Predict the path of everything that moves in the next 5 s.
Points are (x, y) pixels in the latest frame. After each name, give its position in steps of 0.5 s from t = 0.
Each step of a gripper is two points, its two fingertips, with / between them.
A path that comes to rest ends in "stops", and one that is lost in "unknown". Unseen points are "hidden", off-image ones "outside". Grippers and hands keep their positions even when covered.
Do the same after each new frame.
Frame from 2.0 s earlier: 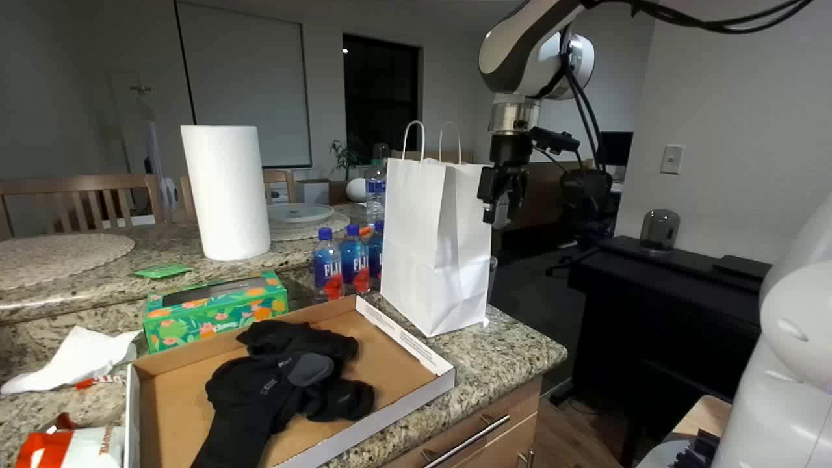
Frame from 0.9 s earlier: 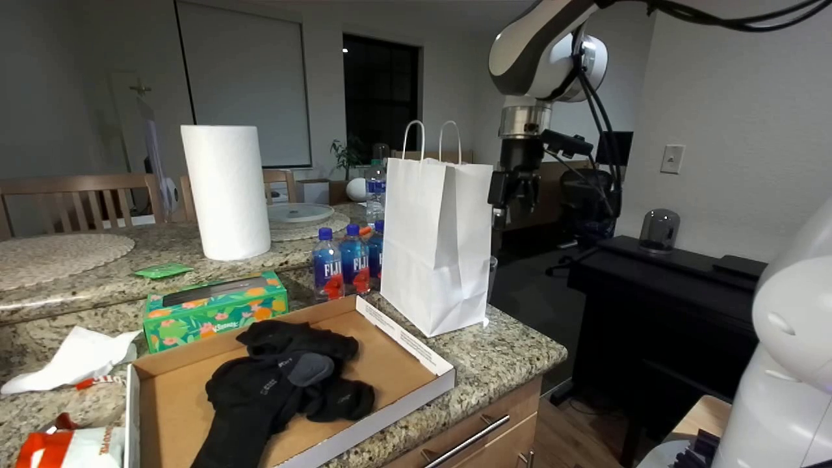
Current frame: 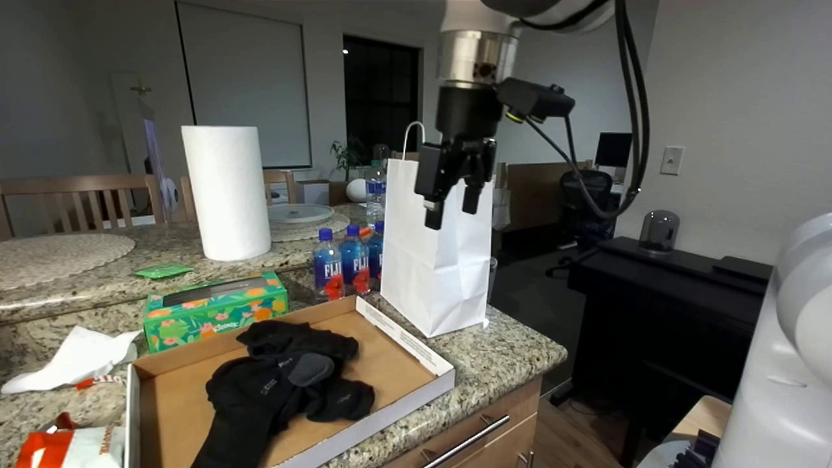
crumpled black sock: (269, 337) (269, 337) (269, 337) (269, 337) (271, 337) (273, 338) (276, 338) (279, 338) (285, 338) stops
gripper: (472, 213)/(438, 227) (348, 210)/(297, 225) (301, 253)/(251, 269) (296, 297)/(249, 320) (301, 326)/(257, 351) (289, 340)/(268, 352) (278, 344)/(276, 345) (282, 339)/(277, 342) (283, 306)/(277, 310) (297, 279)/(283, 287) (302, 323)/(264, 345)

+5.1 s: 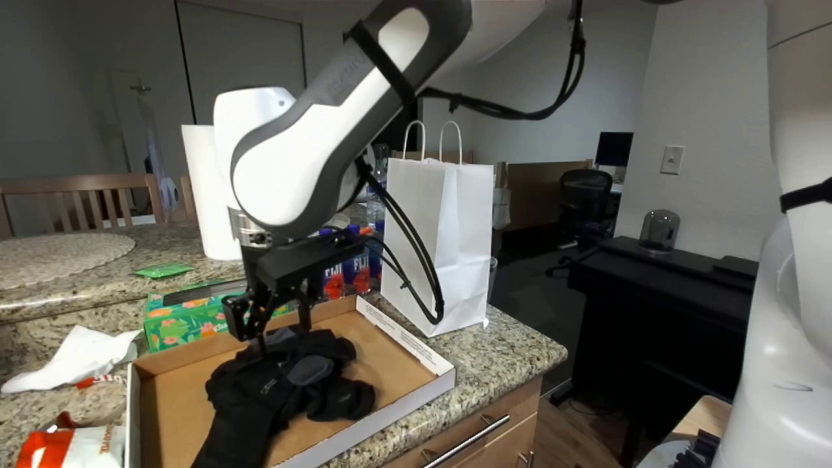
black sock with grey heel: (260, 400) (260, 403) (260, 403) (261, 382) (264, 350) (259, 268) (279, 141) (353, 67) (420, 43) (448, 61) (449, 79)
gripper: (304, 328)/(263, 352) (314, 357)/(274, 384) (300, 373)/(282, 384) (293, 370)/(286, 375) (283, 314)/(275, 319) (281, 224)/(273, 227) (303, 102)/(295, 101) (377, 28)/(369, 26) (438, 26)/(432, 23) (468, 42)/(461, 40) (461, 60)/(455, 60)

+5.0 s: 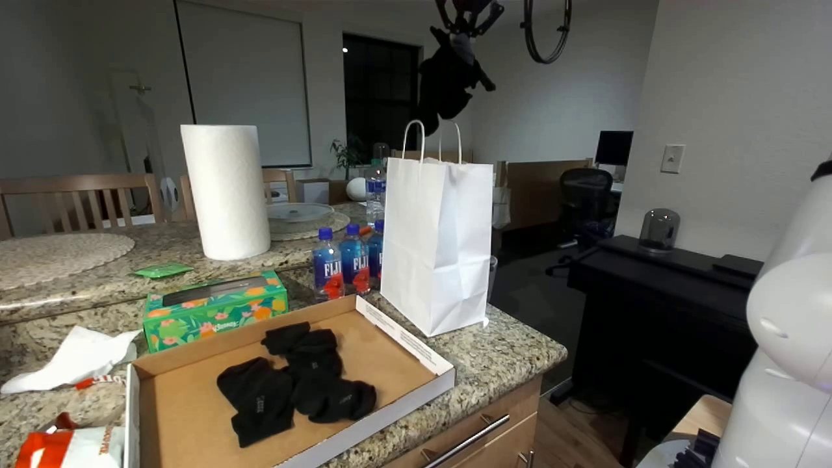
black sock with grey heel: (449, 79) (419, 89) (423, 116) (433, 152) hidden hidden hidden hidden hidden hidden hidden
gripper: (461, 60)/(455, 60) (434, 63)/(427, 63) (432, 86)/(425, 87) (445, 126)/(438, 127) (452, 130)/(433, 133) (461, 109)/(421, 111) (442, 61)/(393, 56) (367, 117)/(314, 113) (325, 257)/(272, 275) (327, 343)/(276, 366) (337, 372)/(288, 397)

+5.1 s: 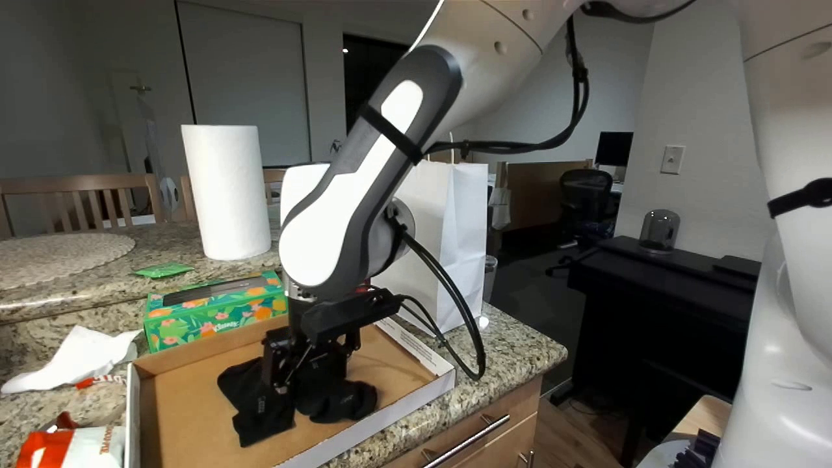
small black sock: (335, 398) (328, 400) (321, 402) (316, 397) (309, 392) (304, 360) (310, 267) (363, 161) (415, 55) (426, 67) (429, 98)
gripper: (339, 377)/(289, 402) (324, 394)/(287, 414) (303, 406)/(291, 413) (300, 398)/(294, 401) (294, 388)/(288, 392) (287, 363)/(280, 367) (292, 266)/(286, 268) (323, 121)/(318, 122) (404, 48)/(400, 47) (439, 84)/(435, 84) (427, 121)/(423, 121)

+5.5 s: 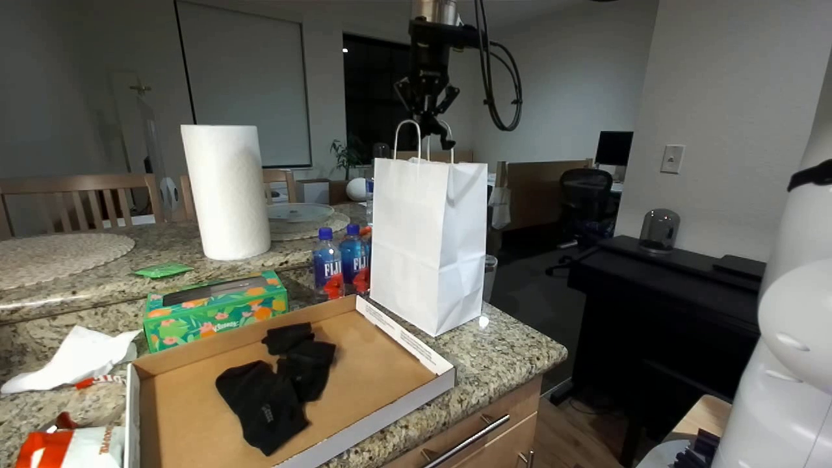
small black sock: (307, 368) (307, 368) (307, 368) (307, 368) (307, 368) (307, 368) (308, 367) (309, 353) (310, 329) (316, 283) (350, 152)
gripper: (427, 136)/(422, 136) (438, 121)/(412, 119) (392, 72)/(343, 63) (320, 176)/(265, 182) (321, 300)/(271, 317) (337, 348)/(291, 367) (332, 364)/(296, 380) (321, 367)/(309, 373) (322, 360)/(316, 363) (328, 278)/(322, 280) (355, 150)/(349, 151)

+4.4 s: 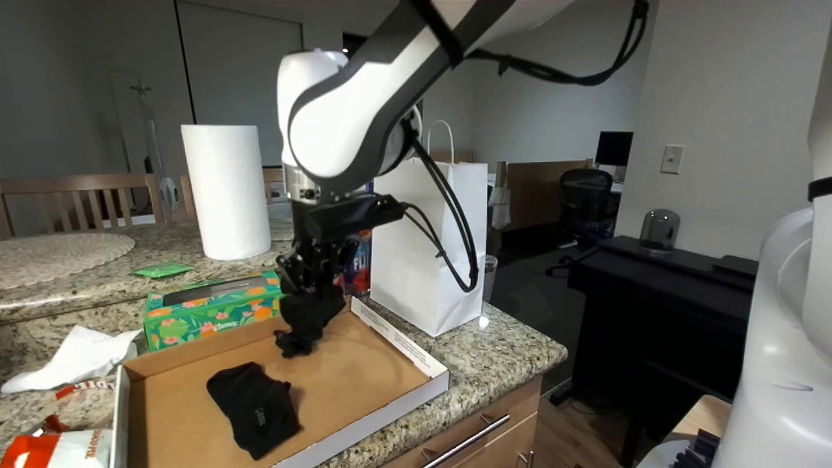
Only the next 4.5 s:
small black sock: (311, 311) (339, 174) (393, 74) (438, 67) (433, 104) (429, 133) hidden hidden hidden hidden
gripper: (325, 300)/(320, 302) (348, 177)/(342, 178) (401, 73)/(395, 73) (449, 79)/(443, 78) (444, 129)/(439, 128) (436, 138)/(430, 138) (448, 133)/(421, 132) (449, 105)/(404, 103) (397, 93)/(343, 87) (335, 217)/(277, 227)

